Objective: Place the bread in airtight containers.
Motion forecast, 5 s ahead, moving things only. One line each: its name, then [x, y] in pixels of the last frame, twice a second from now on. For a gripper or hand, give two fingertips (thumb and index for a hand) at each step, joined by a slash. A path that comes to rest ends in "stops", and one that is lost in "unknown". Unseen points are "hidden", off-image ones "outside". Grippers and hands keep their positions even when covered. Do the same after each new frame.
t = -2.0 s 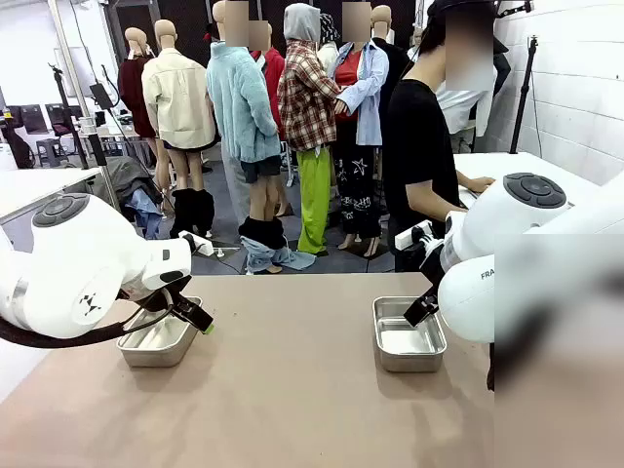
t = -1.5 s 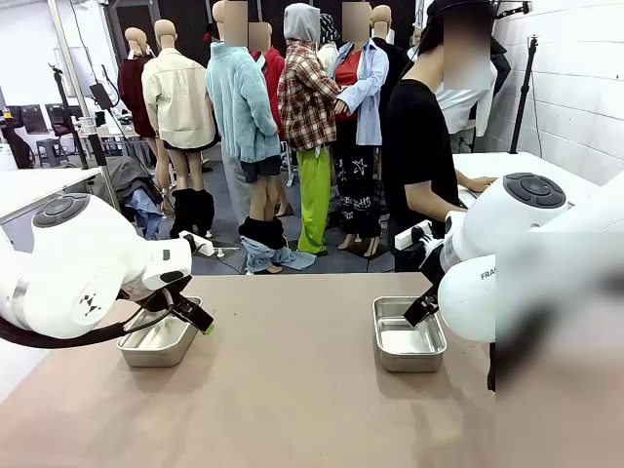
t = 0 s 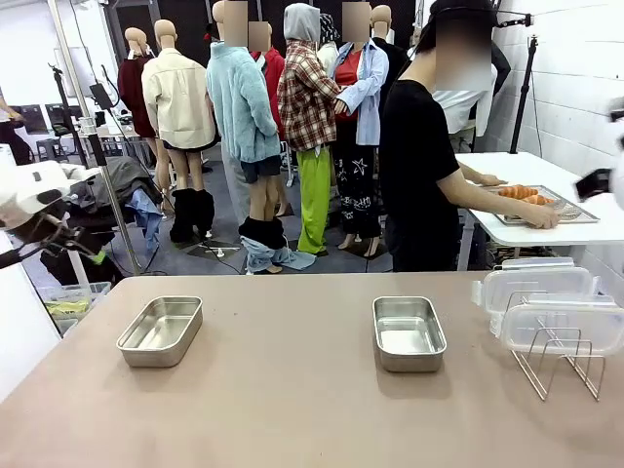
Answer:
metal baking tray: [535, 204] [535, 204] [521, 200] [502, 195] [483, 200] [453, 203] [401, 205] [357, 212] [332, 227] [315, 240] [305, 246]
golden croissant: [537, 201] [537, 201] [520, 198] [498, 194] [474, 198] [442, 200] [386, 202] [340, 209] [315, 221] [296, 233] [284, 241]
golden croissant: [518, 192] [518, 192] [506, 188] [492, 183] [489, 188] [470, 193] [421, 198] [383, 208] [366, 224] [353, 237] [342, 242]
metal tongs: [553, 210] [553, 209] [535, 206] [513, 202] [475, 206] [431, 207] [367, 204] [312, 207] [280, 217] [260, 229] [246, 237]
hand on the left: [556, 213]/[558, 222] [556, 213]/[558, 222] [535, 211]/[533, 221] [508, 210]/[503, 218] [458, 213]/[452, 220] [409, 210]/[406, 218] [346, 205]/[342, 215] [297, 205]/[291, 214] [273, 211]/[264, 220] [254, 219]/[243, 227] [238, 228]/[226, 237]
hand on the right: [495, 185]/[508, 182] [494, 188]/[506, 185] [485, 184]/[495, 181] [474, 178]/[483, 176] [482, 179]/[491, 177] [475, 184]/[484, 186] [436, 193]/[447, 195] [409, 205]/[421, 211] [398, 219]/[411, 229] [388, 226]/[402, 240] [374, 228]/[389, 240]
robot's left gripper: [101, 259]/[62, 250] [87, 261]/[47, 258] stops
robot's right gripper: outside/[580, 197] outside outside stops

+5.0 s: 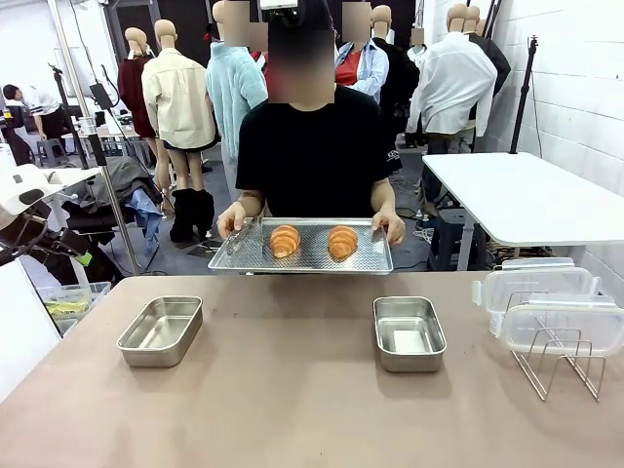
metal baking tray: [305, 246] [307, 248] [310, 244] [326, 240] stops
golden croissant: [284, 241] [286, 244] [289, 240] [304, 236] stops
golden croissant: [342, 242] [343, 244] [345, 240] [360, 236] stops
metal tongs: [246, 237] [248, 240] [253, 236] [270, 233] [268, 232] [269, 230] stops
hand on the left: [238, 228]/[226, 237] [238, 232]/[226, 241] [242, 230]/[231, 238] [255, 229]/[245, 235] stops
hand on the right: [374, 228]/[389, 240] [374, 229]/[389, 241] [375, 228]/[392, 239] [391, 224]/[404, 235] stops
robot's left gripper: [86, 261]/[46, 259] [86, 261]/[46, 259] [86, 261]/[46, 259] [106, 237]/[68, 228] [107, 240]/[70, 224] [115, 266]/[77, 254] [133, 290]/[94, 281] [151, 298]/[114, 291] [154, 310]/[118, 304] [155, 311]/[119, 306] [161, 323]/[126, 320]
robot's right gripper: outside outside outside outside/[610, 154] [546, 161]/[501, 170] [530, 207]/[485, 212] [489, 250]/[443, 251] [457, 297]/[411, 293] [463, 327]/[419, 326] [465, 331]/[422, 330] [457, 343]/[415, 343]

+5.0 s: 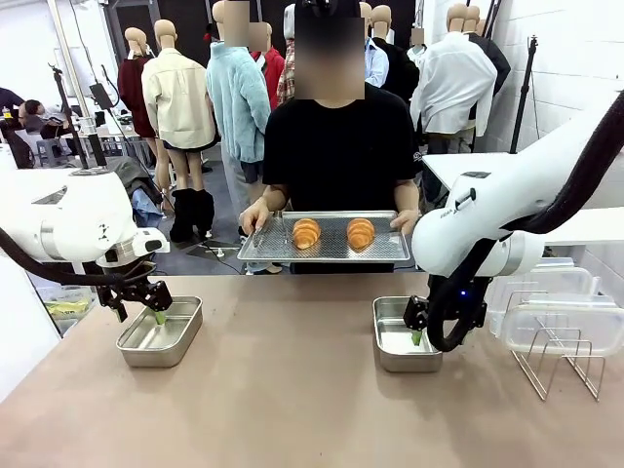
stainless steel container: [161, 331] [161, 331] [160, 331] [158, 331] [157, 331] [157, 331] [157, 331] [158, 325] [159, 297] [168, 282] [171, 281]
stainless steel container: [409, 334] [409, 334] [409, 334] [409, 336] [409, 337] [409, 337] [409, 337] [405, 324] [410, 290] [417, 283] [417, 286]
metal tongs: [273, 229] [274, 229] [274, 229] [274, 230] [272, 230] [270, 228] [268, 224] [265, 207] [268, 212] [282, 214] [294, 217]
hand on the left: [258, 226]/[249, 233] [258, 225]/[248, 232] [256, 223]/[247, 231] [256, 222]/[262, 226] [259, 225]/[286, 222] [258, 224]/[285, 221] [256, 219]/[282, 216] [256, 208]/[283, 207] [261, 209]/[285, 204] [274, 213]/[293, 202] [284, 217]/[299, 204]
robot's left gripper: [161, 323]/[126, 320] [157, 327]/[124, 324] [147, 332]/[131, 330] [141, 331]/[139, 330] [141, 331]/[140, 331] [141, 331]/[140, 331] [141, 331]/[140, 331] [141, 325]/[140, 325] [137, 299]/[135, 299] [153, 284]/[152, 285] [154, 287]/[152, 287]
robot's right gripper: [457, 343]/[415, 343] [459, 337]/[417, 337] [447, 337]/[422, 338] [437, 341]/[433, 341] [436, 342]/[434, 342] [436, 342]/[434, 342] [436, 342]/[434, 342] [434, 329]/[432, 329] [439, 293]/[437, 293] [445, 294]/[443, 294] [445, 295]/[443, 294]

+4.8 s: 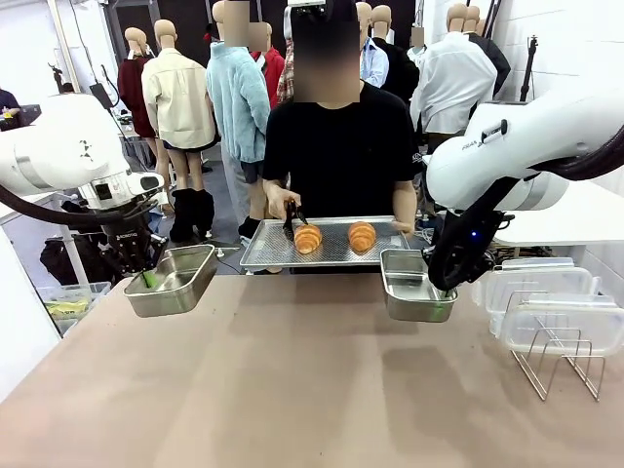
stainless steel container: [417, 286] [417, 286] [417, 286] [417, 286] [417, 286] [417, 286] [414, 307] [412, 315] [410, 324] stops
metal baking tray: [331, 243] [331, 244] [332, 244] [333, 244] [333, 244] [332, 245] [327, 244] [316, 244] [305, 244] [306, 242] [314, 241]
golden croissant: [308, 239] [310, 238] [334, 236] [373, 232] [394, 264] [411, 285] [409, 307] [408, 316] [406, 325] stops
golden croissant: [362, 237] [362, 239] [363, 239] [365, 239] [365, 238] [364, 238] [359, 238] [348, 237] [337, 237] [339, 237] [346, 236]
metal tongs: [293, 216] [295, 217] [317, 217] [351, 215] [363, 217] [341, 206] [283, 219] [271, 224] [259, 229] [262, 228] [275, 224]
hand on the left: [283, 216]/[299, 204] [285, 219]/[299, 204] [304, 219]/[317, 201] [335, 217]/[346, 197] [348, 221]/[362, 201] [331, 215]/[344, 194] [272, 221]/[293, 214] [261, 225]/[282, 217] [250, 229]/[271, 219] [253, 228]/[275, 219] [265, 224]/[287, 216]
hand on the right: [393, 224]/[408, 235] [393, 225]/[408, 236] [394, 225]/[409, 235] [395, 223]/[409, 234] [395, 223]/[409, 233] [394, 223]/[409, 234] [390, 225]/[404, 235] [378, 224]/[392, 235] [367, 223]/[381, 236] [369, 224]/[383, 237] [378, 224]/[392, 237]
robot's right gripper: [445, 295]/[443, 295] [445, 295]/[443, 294] [445, 295]/[443, 294] [445, 295]/[443, 294] [445, 295]/[443, 294] [445, 295]/[443, 294] [442, 315]/[440, 314] [437, 333]/[435, 333] stops

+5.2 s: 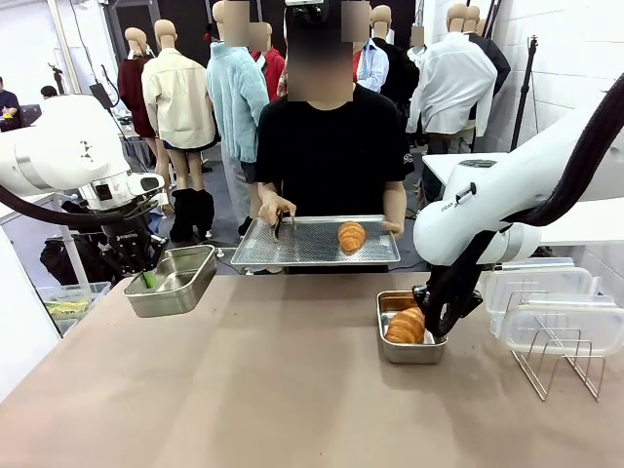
golden croissant: [351, 236] [354, 235] [354, 235] [354, 235] [340, 234] [324, 231] [292, 227] [213, 224] [179, 260] [170, 283] [170, 283]
metal tongs: [283, 221] [314, 216] [314, 217] [314, 217] [315, 216] [305, 214] [282, 211] [216, 207] [192, 226] [205, 216] [262, 217]
hand on the left: [272, 222]/[293, 214] [301, 218]/[317, 204] [302, 219]/[317, 204] [302, 219]/[317, 204] [302, 219]/[315, 203] [294, 219]/[307, 203] [272, 214]/[289, 203] [210, 202]/[235, 206] [187, 215]/[214, 220] [200, 208]/[227, 211] [252, 218]/[275, 209]
robot's right gripper: [442, 330]/[431, 329] [456, 311]/[422, 308] [464, 269]/[424, 267] stops

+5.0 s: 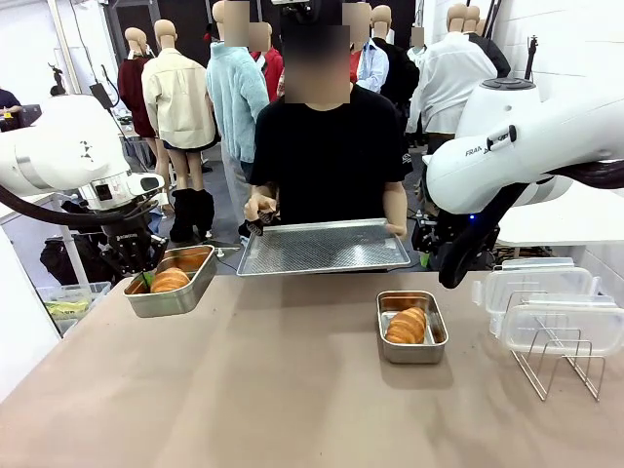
stainless steel container: [171, 281] [171, 281] [171, 281] [171, 283] [185, 307] [188, 327] [186, 334] stops
metal baking tray: [325, 247] [311, 246] [314, 244] [316, 240] [337, 239] [349, 236] [349, 229] [358, 217] [396, 197] [426, 184] hidden
golden croissant: [170, 283] [170, 283] [170, 283] [170, 284] [184, 309] [187, 329] [187, 335] stops
metal tongs: [262, 217] [254, 225] [258, 225] [268, 226] [291, 226] [304, 224] [310, 224] [326, 217] [370, 199] [402, 188] hidden
hand on the left: [252, 218]/[275, 209] [246, 225]/[268, 217] [250, 226]/[271, 216] [258, 228]/[280, 218] [282, 227]/[304, 217] [296, 225]/[318, 216] [294, 218]/[302, 218] [302, 207]/[293, 216] [352, 200]/[348, 211] [409, 195]/[407, 203] [436, 192]/[435, 202]
hand on the right: [386, 227]/[401, 237] [373, 226]/[387, 237] [375, 224]/[390, 235] [380, 222]/[395, 235] [400, 221]/[413, 232] [413, 219]/[425, 229] [408, 213]/[420, 222] [402, 198]/[414, 204] [408, 180]/[419, 181] [422, 171]/[432, 172] [435, 170]/[445, 172]
robot's left gripper: [154, 287]/[152, 287] [154, 287]/[152, 287] [154, 287]/[152, 287] [154, 288]/[152, 288] [170, 307]/[168, 308] [168, 334]/[166, 334] [172, 326]/[160, 327] [163, 294]/[132, 297] [127, 272]/[92, 275] [117, 272]/[82, 276] [120, 273]/[85, 276]

